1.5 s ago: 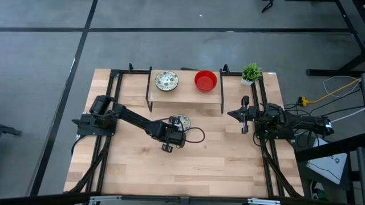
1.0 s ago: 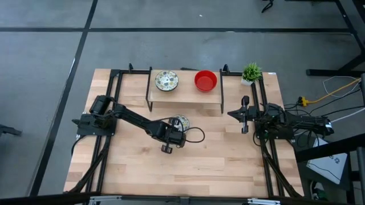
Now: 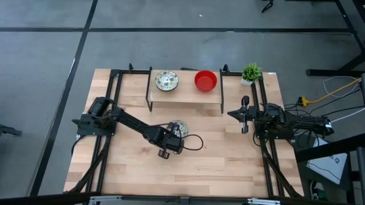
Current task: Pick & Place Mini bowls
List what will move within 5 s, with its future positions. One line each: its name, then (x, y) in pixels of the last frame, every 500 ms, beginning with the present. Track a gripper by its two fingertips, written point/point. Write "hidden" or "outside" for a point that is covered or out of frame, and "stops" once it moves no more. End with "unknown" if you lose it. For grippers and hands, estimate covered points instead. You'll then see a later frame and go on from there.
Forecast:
patterned ceramic mini bowl: (179, 129) (176, 132) (174, 134) (172, 129) (171, 125) (165, 111) (161, 100) (164, 108) (171, 128) (177, 142) (184, 146)
robot's left gripper: (175, 140)/(175, 141) (176, 139)/(175, 140) (171, 145)/(171, 145) (169, 142)/(169, 142) (169, 137)/(169, 137) (167, 124)/(167, 124) (163, 111)/(163, 112) (162, 106)/(162, 106) (163, 135)/(163, 136) (175, 150)/(175, 150) (177, 154)/(176, 155)

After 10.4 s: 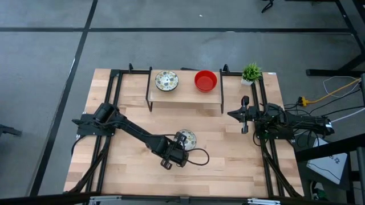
patterned ceramic mini bowl: (185, 140) (186, 140) (187, 138) (187, 137) (184, 135) (179, 131) (174, 120) (169, 105) (167, 91) (165, 78) (167, 79)
robot's left gripper: (180, 150)/(180, 151) (182, 149)/(181, 151) (183, 148)/(182, 148) (182, 146)/(182, 146) (181, 145)/(181, 145) (176, 143)/(176, 143) (171, 133)/(171, 133) (167, 117)/(167, 117) (166, 102)/(166, 102) (165, 89)/(165, 89) (165, 86)/(165, 86)

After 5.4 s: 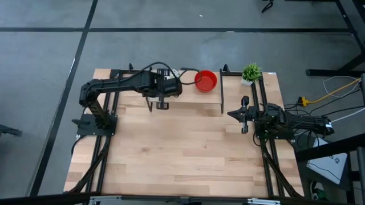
robot's left gripper: (168, 88)/(168, 88) (168, 89)/(168, 89) (168, 87)/(168, 88) (168, 87)/(168, 89) (168, 87)/(168, 88) (165, 87)/(165, 87) (165, 87)/(165, 88) (173, 85)/(173, 85) (177, 82)/(177, 82) stops

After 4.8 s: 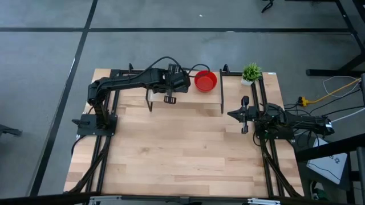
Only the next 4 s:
robot's left gripper: (178, 83)/(178, 83) (176, 81)/(176, 82) (160, 106)/(160, 106) (149, 127)/(149, 127) (150, 129)/(150, 129) (146, 122)/(146, 122) (145, 112)/(145, 112) (144, 106)/(144, 106) (144, 106)/(144, 106)

